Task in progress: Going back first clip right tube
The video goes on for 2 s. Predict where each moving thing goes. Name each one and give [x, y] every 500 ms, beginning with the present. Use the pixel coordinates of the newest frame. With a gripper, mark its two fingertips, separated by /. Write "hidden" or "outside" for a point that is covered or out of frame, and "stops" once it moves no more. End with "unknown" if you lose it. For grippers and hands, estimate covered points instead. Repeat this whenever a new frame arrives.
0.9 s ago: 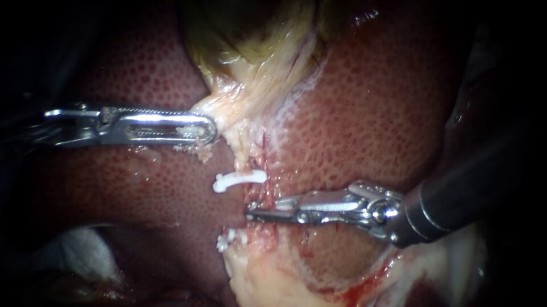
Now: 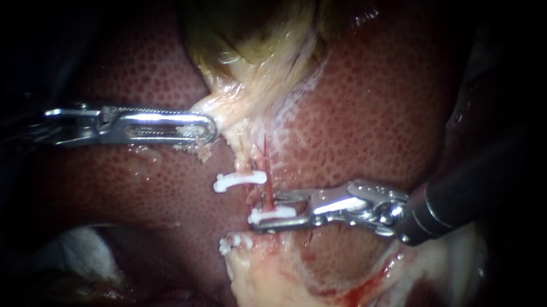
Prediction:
white surgical clip: [239, 180] [239, 180] [241, 180] [251, 179] [260, 180]
greenish gallbladder: [253, 56] [253, 56] [254, 56] [257, 56] [266, 56]
left gripper: [217, 130]/[214, 125] [217, 130]/[214, 125] [220, 131]/[216, 126] [235, 137]/[232, 132] [259, 140]/[255, 134]
right gripper: [259, 198]/[253, 227] [288, 181]/[276, 216] [324, 158]/[323, 200] [330, 153]/[330, 197] [332, 153]/[333, 198]

